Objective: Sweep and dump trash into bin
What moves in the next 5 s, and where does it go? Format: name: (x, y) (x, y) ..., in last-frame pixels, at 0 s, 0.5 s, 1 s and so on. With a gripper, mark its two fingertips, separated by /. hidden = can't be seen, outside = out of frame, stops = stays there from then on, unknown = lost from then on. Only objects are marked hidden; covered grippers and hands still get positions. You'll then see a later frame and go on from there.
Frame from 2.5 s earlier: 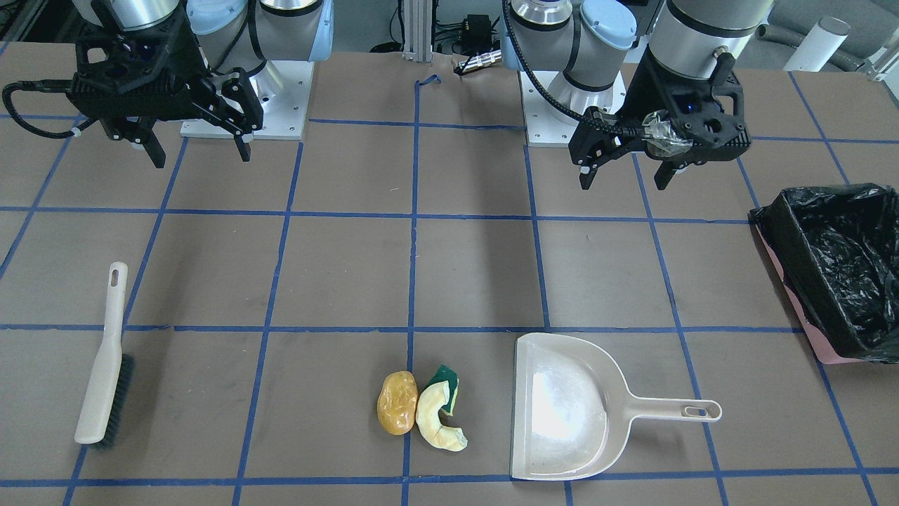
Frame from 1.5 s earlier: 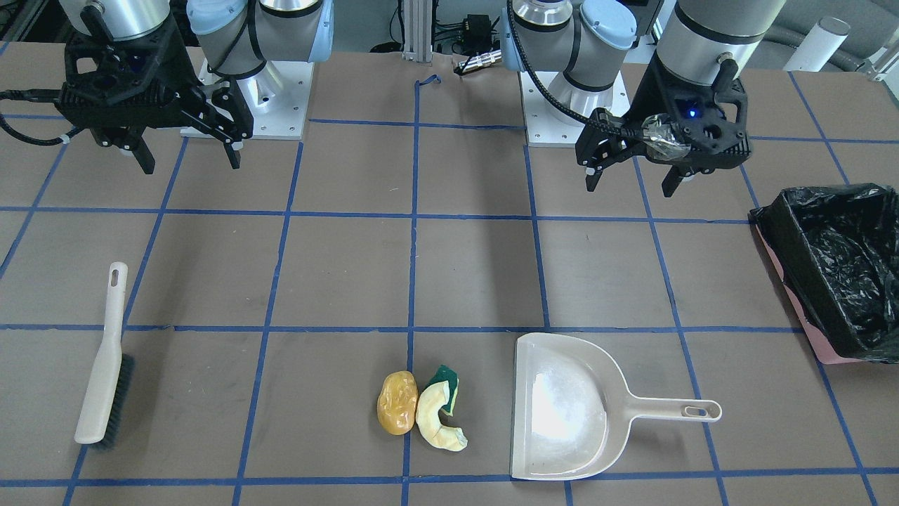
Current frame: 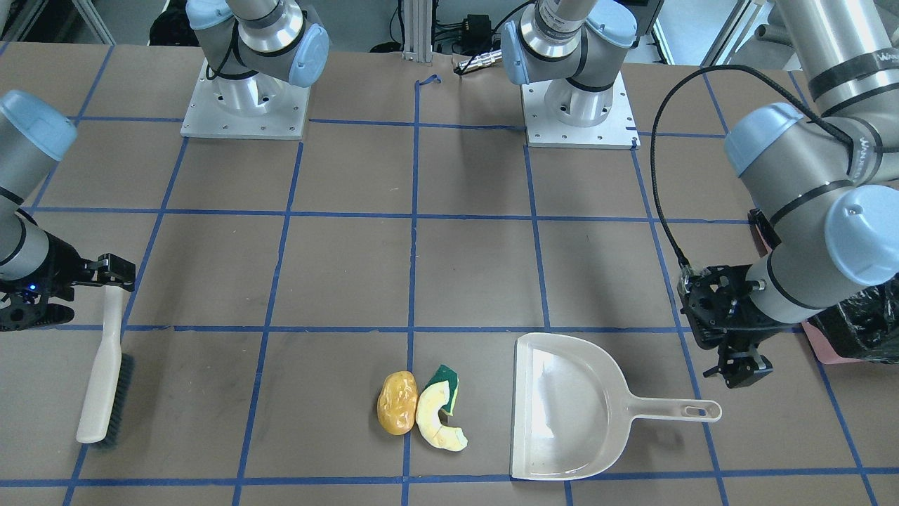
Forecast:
white hand brush: (105, 367) (105, 367) (105, 367) (105, 367) (105, 367) (111, 365) (128, 360) (200, 355) (260, 353) (317, 352) (372, 352)
robot's left gripper: (706, 371)/(685, 314) (705, 407)/(694, 350) (696, 427)/(684, 371) (688, 430)/(676, 375) (684, 430)/(673, 379) (681, 421)/(674, 390) (684, 419)/(678, 398) (674, 416)/(669, 396) stops
robot's right gripper: (132, 287)/(76, 295) (137, 284)/(89, 292) (139, 283)/(95, 291) (140, 281)/(101, 288) (139, 279)/(110, 284) (133, 280)/(117, 282) (147, 273)/(130, 275) (216, 263)/(199, 263) (308, 271)/(291, 269) (376, 268)/(361, 265) (405, 269)/(391, 265)

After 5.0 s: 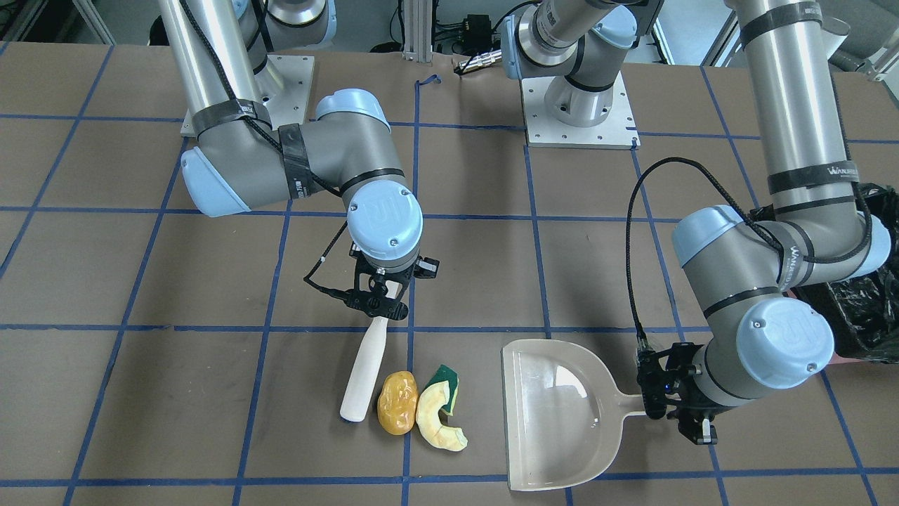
white hand brush: (369, 351) (397, 354) (425, 356) (453, 358) (480, 358) (504, 356) (523, 352) (455, 362) (381, 373) (287, 376) (168, 369)
white dustpan: (572, 413) (572, 413) (572, 413) (572, 413) (572, 413) (572, 413) (572, 413) (573, 414) (575, 414) (600, 403) (654, 376)
orange-brown potato: (398, 402) (426, 403) (455, 405) (484, 406) (512, 405) (538, 406) (562, 410) (565, 411) (568, 413) (595, 401) (651, 374)
pale yellow crescent piece: (437, 419) (461, 426) (485, 434) (509, 441) (527, 450) (540, 456) (542, 457) (545, 459) (548, 461) (575, 450) (632, 422)
green and yellow sponge: (442, 388) (464, 383) (486, 378) (508, 373) (518, 368) (532, 366) (552, 369) (551, 372) (549, 374) (572, 364) (625, 338)
robot's left gripper: (670, 416)/(666, 395) (671, 415)/(667, 395) (671, 416)/(666, 395) (670, 416)/(666, 395) (669, 416)/(665, 395) (669, 416)/(664, 395) (668, 415)/(664, 395) (668, 416)/(664, 395) (667, 417)/(662, 396) (689, 410)/(683, 389) (749, 385)/(742, 364)
robot's right gripper: (403, 267)/(389, 264) (426, 279)/(412, 275) (449, 275)/(434, 272) (469, 276)/(455, 275) (490, 280)/(476, 279) (511, 276)/(496, 276) (527, 272)/(512, 272) (503, 278)/(488, 278) (432, 283)/(416, 281) (308, 273)/(290, 271) (185, 265)/(168, 265)

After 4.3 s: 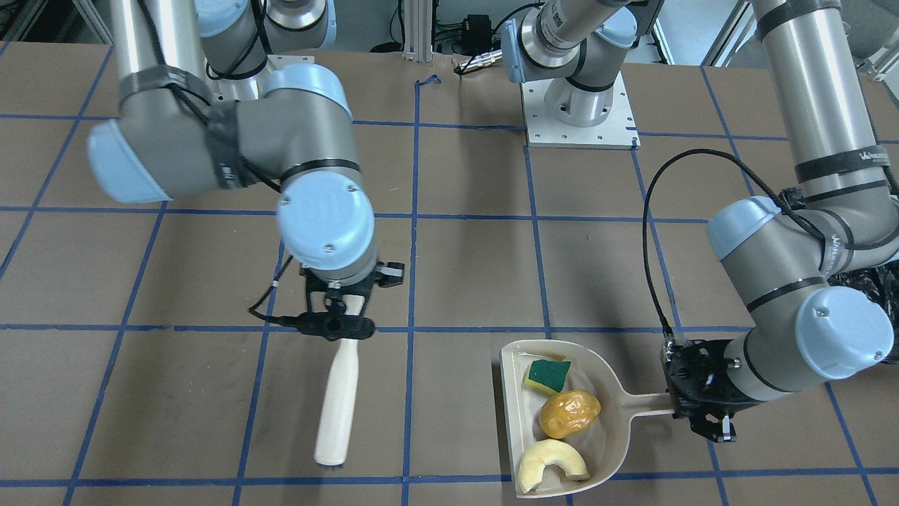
white hand brush: (341, 379) (223, 372) (112, 365) (106, 364) (99, 363) (98, 363) (102, 363) (110, 359) stops
white dustpan: (576, 415) (629, 388) (684, 360) (762, 307) (839, 254) (883, 231) (898, 229) stops
orange-brown potato: (569, 413) (625, 386) (683, 358) (764, 307) (845, 257) hidden hidden hidden hidden hidden (832, 233)
pale yellow crescent piece: (549, 462) (606, 435) (664, 405) (743, 346) (821, 288) (868, 258) (890, 249) (892, 244) (881, 246) (859, 254) (837, 263)
green and yellow sponge: (548, 375) (601, 350) (656, 323) (741, 276) (826, 229) hidden hidden hidden hidden hidden (895, 228)
robot's left gripper: (675, 415)/(669, 394) (718, 398)/(711, 377) (790, 366)/(783, 345) (882, 316)/(874, 296) outside outside outside outside outside outside outside
robot's right gripper: (370, 280)/(353, 279) (238, 265)/(221, 264) (139, 268)/(121, 268) (122, 275)/(106, 275) (127, 275)/(111, 275) (130, 276)/(113, 276) (131, 278)/(115, 278) (134, 280)/(112, 280) (137, 281)/(107, 280) (119, 290)/(72, 290) (86, 274)/(18, 272)

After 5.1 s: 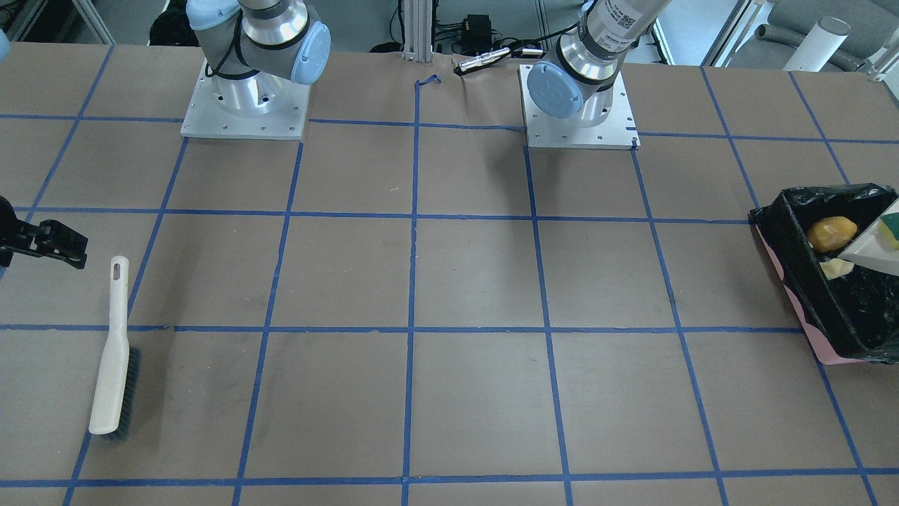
white dustpan: (898, 226) (898, 228) (898, 229) (898, 224) (898, 218) (898, 212) (864, 225) (791, 258) (719, 290) (649, 351) (601, 411)
green and yellow sponge: (895, 228) hidden (892, 231) (865, 240) (848, 249) (853, 252) (855, 253) hidden hidden hidden hidden
robot's left gripper: outside outside outside outside outside outside outside outside (830, 311)/(822, 292) (734, 374)/(727, 352) (698, 409)/(690, 387)
robot's right gripper: (82, 264)/(14, 262) (82, 224)/(7, 221) (136, 200)/(58, 190) (198, 168)/(121, 156) (227, 155)/(149, 145) (238, 145)/(159, 139) (237, 126)/(158, 120) (241, 126)/(162, 121) (243, 126)/(162, 126) (248, 133)/(169, 133) (248, 135)/(171, 135)

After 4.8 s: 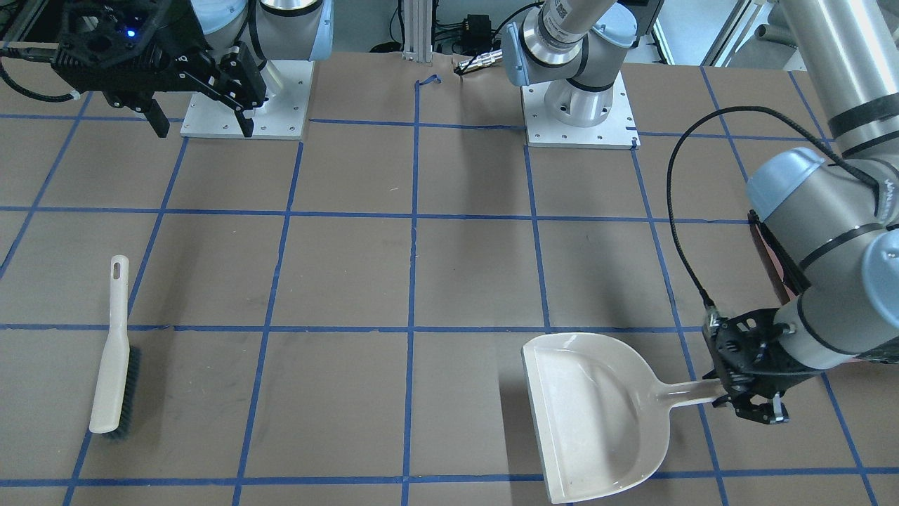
white dustpan: (605, 412) (594, 408) (582, 405) (573, 402) stops
robot's left gripper: (715, 402)/(707, 380) (677, 410)/(672, 389) (672, 406)/(669, 385) (671, 408)/(666, 383) (671, 417)/(661, 373) (654, 389)/(638, 342) (637, 302)/(613, 254) (623, 217)/(582, 176) (639, 191)/(576, 162) (647, 181)/(579, 169) (652, 168)/(584, 162)

